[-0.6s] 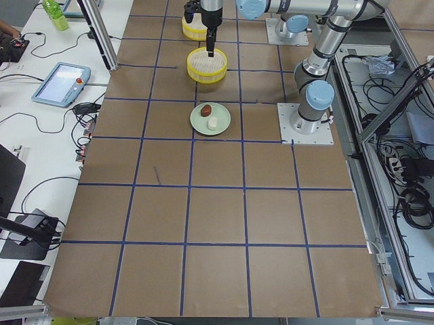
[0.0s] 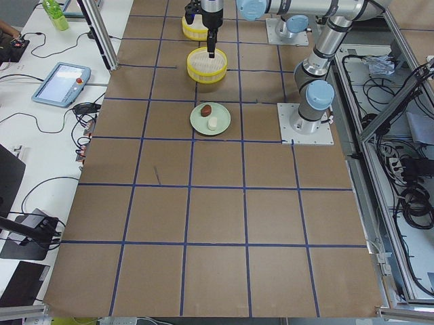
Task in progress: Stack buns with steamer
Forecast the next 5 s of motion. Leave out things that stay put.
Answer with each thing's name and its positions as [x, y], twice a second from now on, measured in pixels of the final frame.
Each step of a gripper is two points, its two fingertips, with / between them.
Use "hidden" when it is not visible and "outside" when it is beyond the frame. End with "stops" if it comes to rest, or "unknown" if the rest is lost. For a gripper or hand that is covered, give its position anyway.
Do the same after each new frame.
white bun: [212, 123] [212, 123] [212, 123] [212, 123] [212, 123] [211, 102] [210, 80] [209, 62] hidden hidden hidden
yellow steamer tier: [200, 26] [200, 26] [200, 26] [200, 26] [200, 26] [201, 22] [202, 17] [203, 15] [201, 23] [200, 31] [199, 38]
left gripper: [212, 58]/[211, 53] [207, 78]/[207, 73] [205, 97]/[204, 91] [208, 111]/[207, 106] [212, 126]/[210, 121] [210, 104]/[210, 98] [209, 81]/[210, 76] [207, 64]/[209, 59] [202, 75]/[204, 70] [197, 87]/[198, 81] [194, 96]/[195, 90]
right gripper: outside outside outside outside [201, 17]/[201, 13] [201, 12]/[201, 9] [202, 7]/[202, 4] [203, 4]/[203, 2] [202, 12]/[202, 9] [201, 19]/[201, 16] [201, 26]/[201, 23]

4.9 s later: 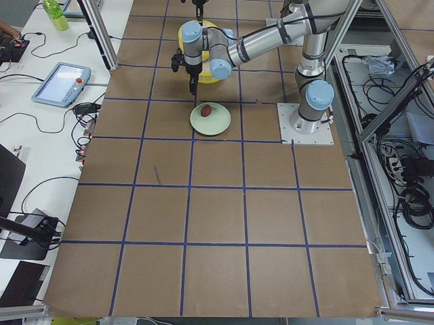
brown bun: [205, 110] [205, 110] [205, 109] [205, 105] [203, 86] [203, 71] [202, 61] stops
yellow steamer tier: [199, 37] [202, 42] [204, 47] [207, 51] [207, 54] stops
left gripper: [193, 95]/[195, 89] [196, 100]/[197, 95] [198, 106]/[200, 101] [201, 108]/[202, 103] [200, 87]/[201, 82] [200, 68]/[201, 63] [201, 52]/[203, 48] [200, 53]/[202, 48] [199, 58]/[201, 53] [199, 64]/[201, 58] [203, 63]/[204, 58]
right gripper: [200, 24]/[200, 22] [203, 30]/[202, 27] [205, 36]/[205, 33] [207, 41]/[207, 37] [207, 43]/[207, 39] [207, 44]/[207, 40] outside outside outside outside outside

